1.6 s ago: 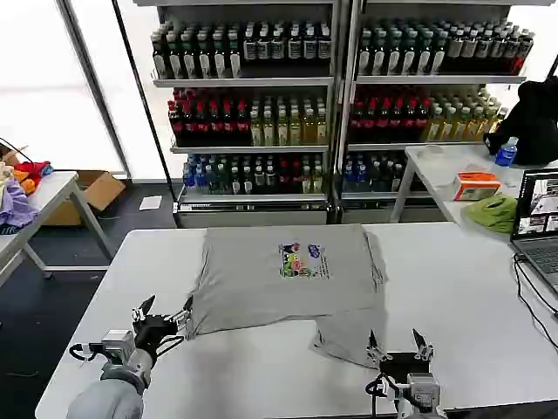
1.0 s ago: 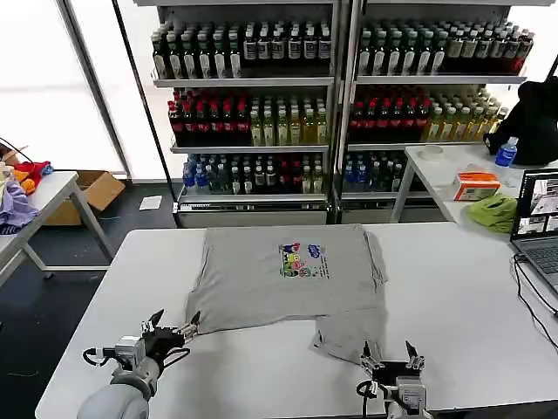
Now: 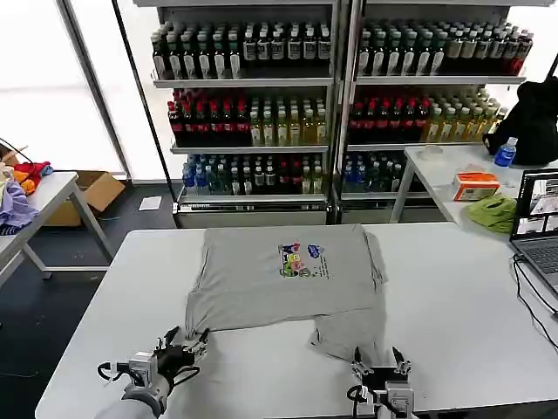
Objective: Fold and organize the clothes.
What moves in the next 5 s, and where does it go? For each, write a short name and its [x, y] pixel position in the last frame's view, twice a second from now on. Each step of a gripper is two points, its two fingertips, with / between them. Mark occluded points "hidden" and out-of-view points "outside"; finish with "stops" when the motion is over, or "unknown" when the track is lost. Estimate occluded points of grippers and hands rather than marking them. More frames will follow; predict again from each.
gray printed shirt: [292, 280] [291, 279] [289, 278] [287, 268] [285, 258] [284, 255] stops
robot's left gripper: [196, 332]/[196, 332] [200, 334]/[200, 334] [194, 312]/[194, 312] [193, 287]/[193, 287] [191, 268]/[191, 268] [199, 257]/[199, 257] [202, 252]/[202, 252] [188, 248]/[213, 247] [176, 252]/[203, 251] [179, 265]/[207, 264] [181, 269]/[208, 269]
robot's right gripper: [369, 347]/[369, 347] [367, 346]/[367, 346] [369, 308]/[369, 308] [367, 279]/[367, 279] [366, 255]/[366, 255] [362, 239]/[362, 239] [356, 233]/[356, 233] [341, 234]/[367, 231] [350, 235]/[378, 234] [365, 259]/[394, 258] [361, 266]/[389, 265]

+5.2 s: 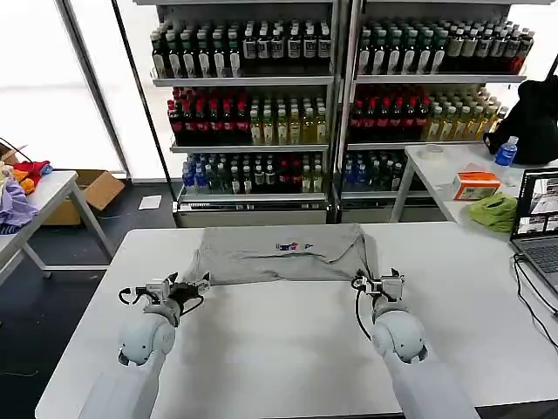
gray printed shirt: [284, 251] [285, 253] [286, 264] [286, 276] [288, 288] [290, 304] [289, 313] stops
robot's left gripper: [188, 273]/[207, 273] [200, 283]/[200, 283] [198, 284]/[198, 284] [187, 294]/[187, 294] [178, 328]/[178, 328] [180, 341]/[180, 341] [161, 347]/[196, 350] [141, 313]/[178, 315] [154, 278]/[188, 282] [164, 264]/[194, 267] [179, 255]/[206, 258]
robot's right gripper: [359, 266]/[384, 265] [370, 276]/[370, 276] [373, 282]/[373, 282] [381, 291]/[381, 291] [387, 321]/[387, 321] [394, 343]/[394, 343] [381, 352]/[417, 350] [397, 313]/[434, 314] [386, 261]/[418, 258] [360, 238]/[387, 232] [347, 232]/[372, 227]

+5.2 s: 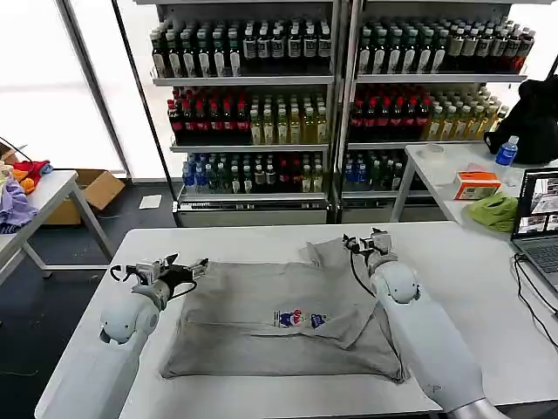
gray printed shirt: [289, 317] [289, 317] [289, 317] [289, 317] [289, 317] [288, 317] [285, 317] [279, 317] [275, 318] [274, 328] [274, 333]
robot's left gripper: [183, 253]/[209, 256] [189, 253]/[214, 255] [191, 255]/[215, 257] [190, 258]/[214, 261] [207, 263]/[207, 263] [212, 262]/[212, 262] [201, 254]/[201, 254] [187, 251]/[187, 251] [185, 264]/[185, 264] [190, 291]/[190, 291] [186, 301]/[199, 304]
robot's right gripper: [344, 229]/[369, 223] [337, 231]/[361, 225] [334, 236]/[357, 231] [331, 242]/[354, 237] [341, 246]/[343, 246] [339, 252]/[339, 252] [337, 246]/[337, 246] [341, 232]/[341, 232] [352, 254]/[352, 254] [362, 287]/[362, 287] [366, 307]/[366, 307]

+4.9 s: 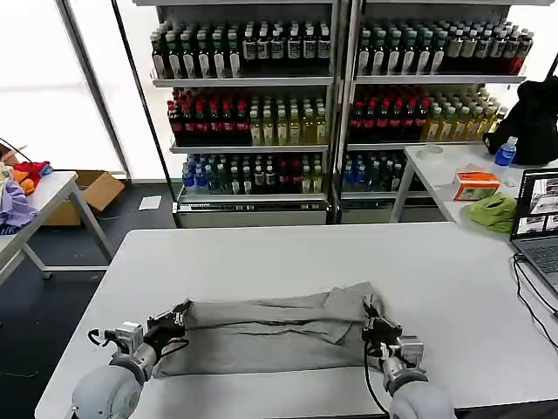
gray printed shirt: [274, 333] [274, 333] [274, 333] [274, 333] [274, 333] [276, 333] [242, 333] [222, 331] [202, 329] [188, 327] [193, 327]
robot's left gripper: [191, 302]/[191, 302] [175, 297]/[203, 301] [165, 296]/[195, 298] [165, 314]/[195, 311] [189, 322]/[189, 322] [183, 324]/[183, 324] [143, 317]/[143, 317] [43, 291]/[43, 291] [115, 290]/[115, 290] [186, 297]/[186, 297] [208, 294]/[208, 294]
robot's right gripper: [365, 304]/[365, 304] [352, 311]/[381, 308] [359, 288]/[391, 285] [352, 276]/[384, 272] [356, 272]/[388, 267] [353, 269]/[385, 264] [353, 264]/[385, 261] [357, 260]/[389, 256] [362, 261]/[396, 258] [357, 265]/[391, 262] [361, 261]/[395, 258]

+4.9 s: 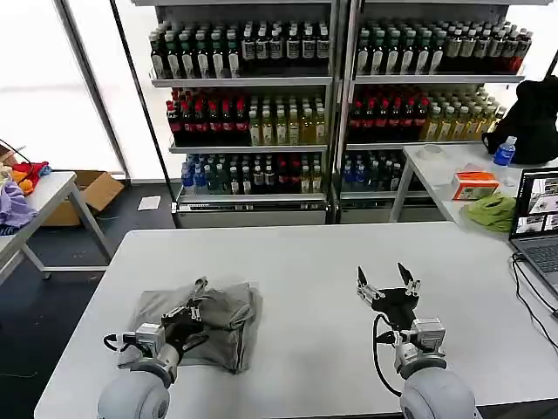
gray printed shirt: [193, 327] [196, 328] [199, 328] [200, 328] [200, 328] [200, 328] [200, 328] [200, 328] [183, 327] [123, 315] [111, 307]
robot's left gripper: [204, 295]/[204, 295] [229, 298]/[229, 298] [226, 295]/[255, 299] [236, 287]/[264, 288] [166, 282]/[195, 279] [141, 304]/[172, 299] [146, 318]/[176, 313] [167, 322]/[167, 322] [158, 320]/[158, 320] [68, 290]/[68, 290] [89, 272]/[89, 272]

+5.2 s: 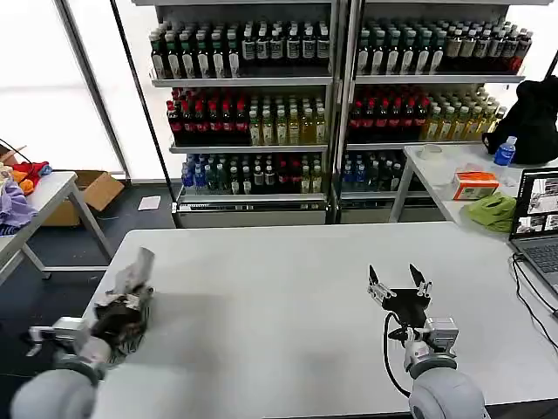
gray printed shirt: [125, 306] [202, 317] [222, 318] [222, 318] [222, 318] [222, 318] [223, 318] [238, 316] [288, 303] [304, 299] [305, 299]
robot's left gripper: [142, 279]/[142, 279] [246, 298]/[247, 298] [253, 288]/[282, 294] [207, 268]/[237, 270] [150, 269]/[183, 268] [140, 276]/[174, 274] [140, 284]/[173, 281] [139, 285]/[173, 281] [139, 282]/[172, 277] [142, 285]/[176, 281] [144, 290]/[177, 285]
robot's right gripper: [372, 262]/[406, 261] [370, 271]/[405, 270] [360, 274]/[394, 272] [325, 282]/[354, 281] [274, 288]/[301, 287] [271, 298]/[277, 298] [268, 305]/[268, 305] [281, 304]/[281, 304] [331, 285]/[331, 285] [340, 277]/[368, 272] [327, 297]/[356, 293]

